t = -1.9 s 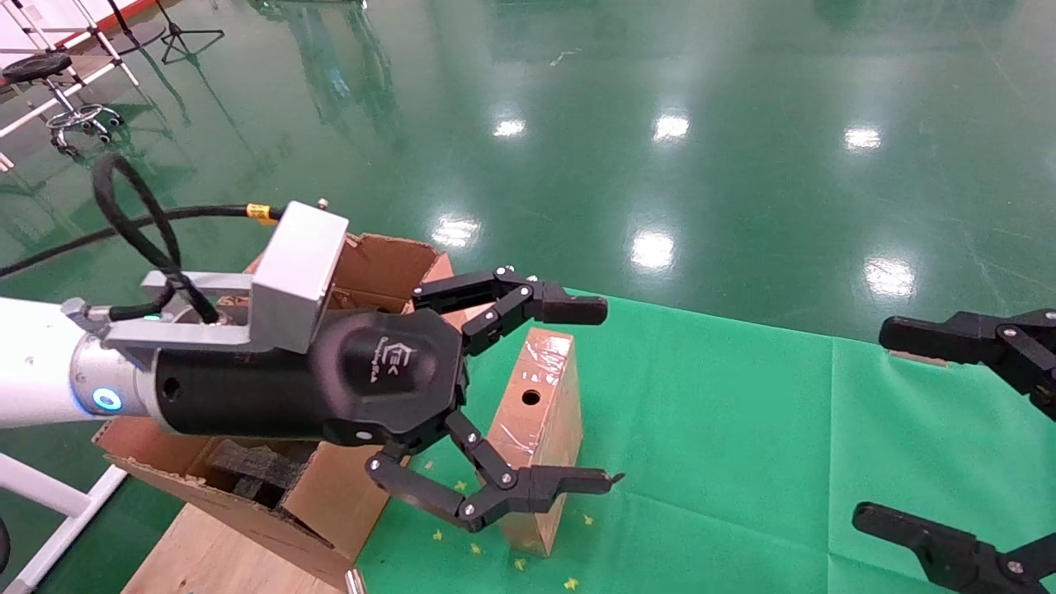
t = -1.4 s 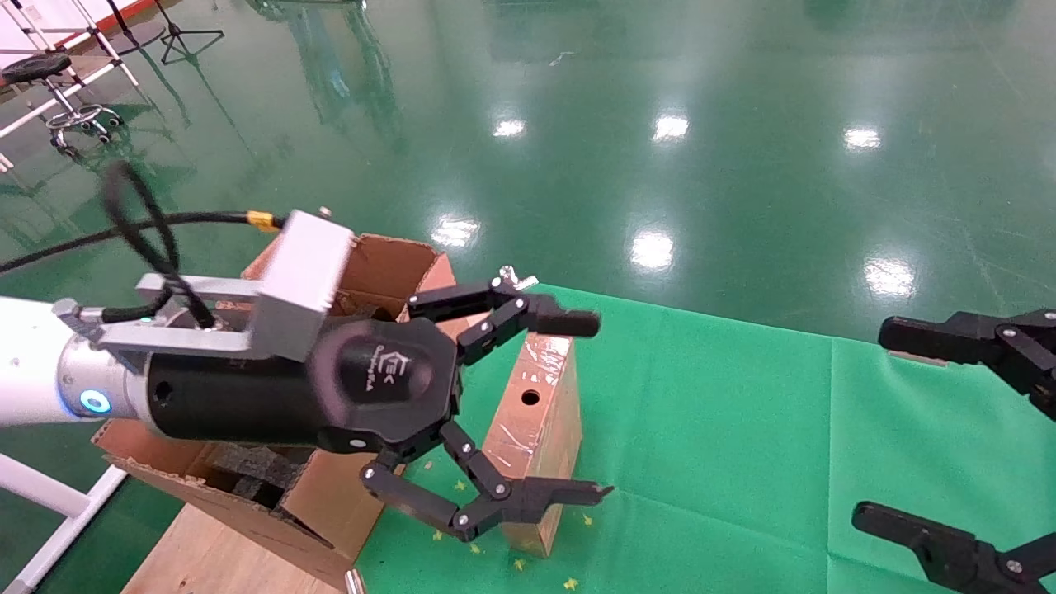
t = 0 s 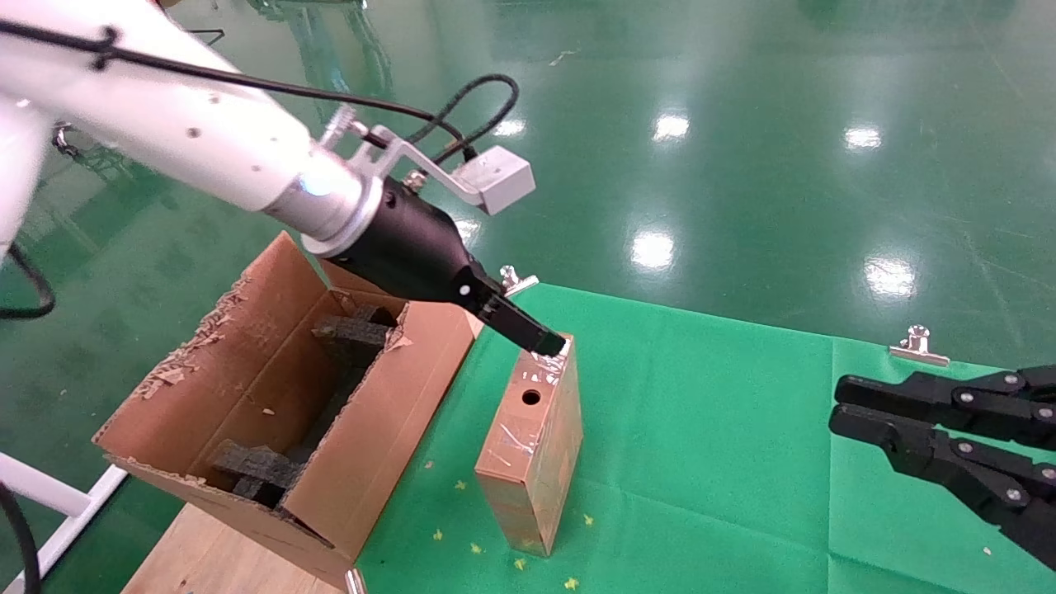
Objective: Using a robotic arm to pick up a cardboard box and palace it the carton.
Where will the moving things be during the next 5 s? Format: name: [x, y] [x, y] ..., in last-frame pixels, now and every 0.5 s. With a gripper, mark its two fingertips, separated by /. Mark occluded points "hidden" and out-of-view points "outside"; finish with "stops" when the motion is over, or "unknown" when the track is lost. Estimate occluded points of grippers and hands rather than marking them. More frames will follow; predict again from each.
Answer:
small taped cardboard box: [533, 439] [533, 439] [533, 439] [534, 440] [536, 441] [537, 421] [439, 327] [257, 198] [259, 316] [242, 362] [245, 374]
left gripper: [538, 340]/[563, 348] [526, 373]/[573, 396] [521, 406]/[575, 430] [520, 419]/[572, 442] [526, 419]/[567, 436] [526, 390]/[560, 402] [421, 294]/[452, 304] [233, 178]/[261, 188] [231, 296]/[259, 304] [217, 337]/[243, 346] [233, 355]/[261, 363]
right gripper: [837, 389]/[830, 419] [837, 398]/[833, 410] [837, 398]/[833, 410] [841, 387]/[834, 424] [853, 361]/[834, 460] [867, 340]/[842, 494] [878, 332]/[851, 510] stops

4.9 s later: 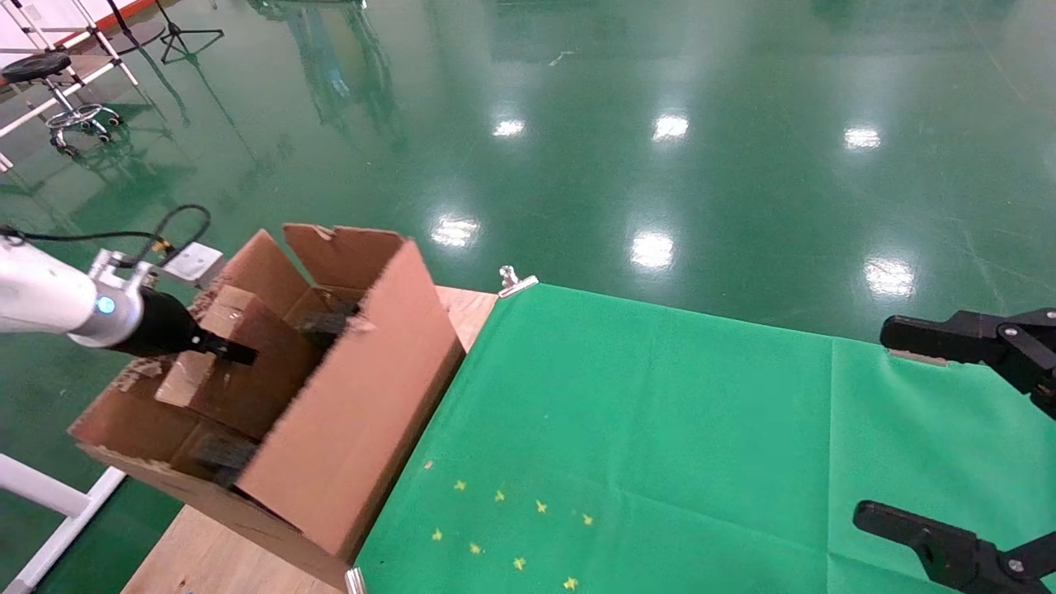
small taped cardboard box: [241, 370] [262, 392] [267, 393] [299, 418] [307, 422] stops
left gripper: [228, 350]/[256, 358] [252, 375]/[282, 384] [255, 376]/[283, 385] [253, 361]/[283, 371] [314, 264]/[358, 304] [335, 261]/[376, 305] [332, 259]/[375, 302] [398, 265]/[435, 321] [465, 271]/[495, 339] [531, 283]/[555, 378] [585, 301]/[601, 443]

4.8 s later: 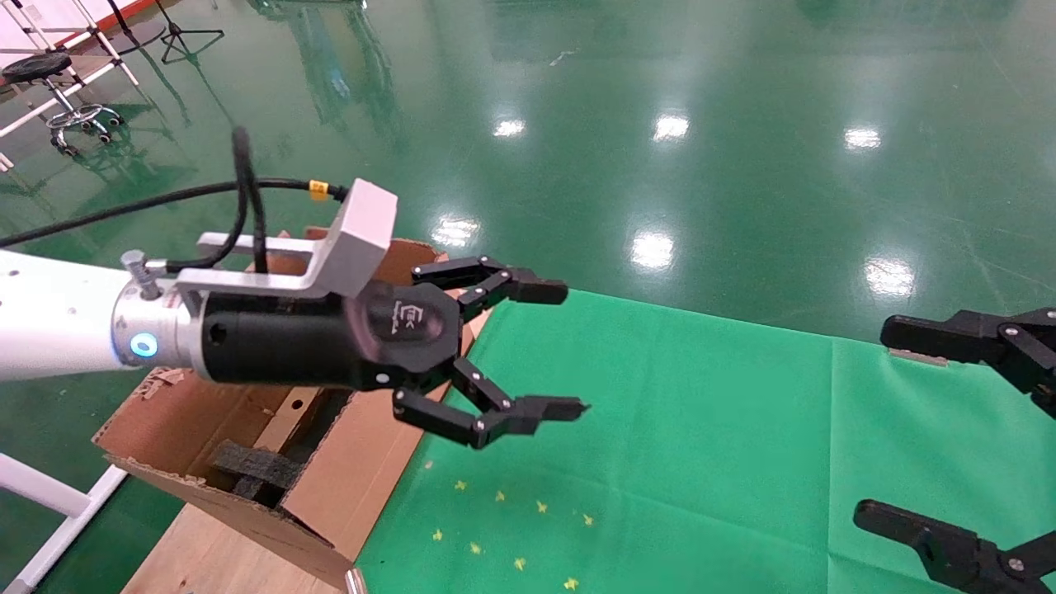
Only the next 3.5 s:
left gripper: [568, 292]/[587, 408] [610, 315]/[620, 497] [609, 314]/[620, 490] stops

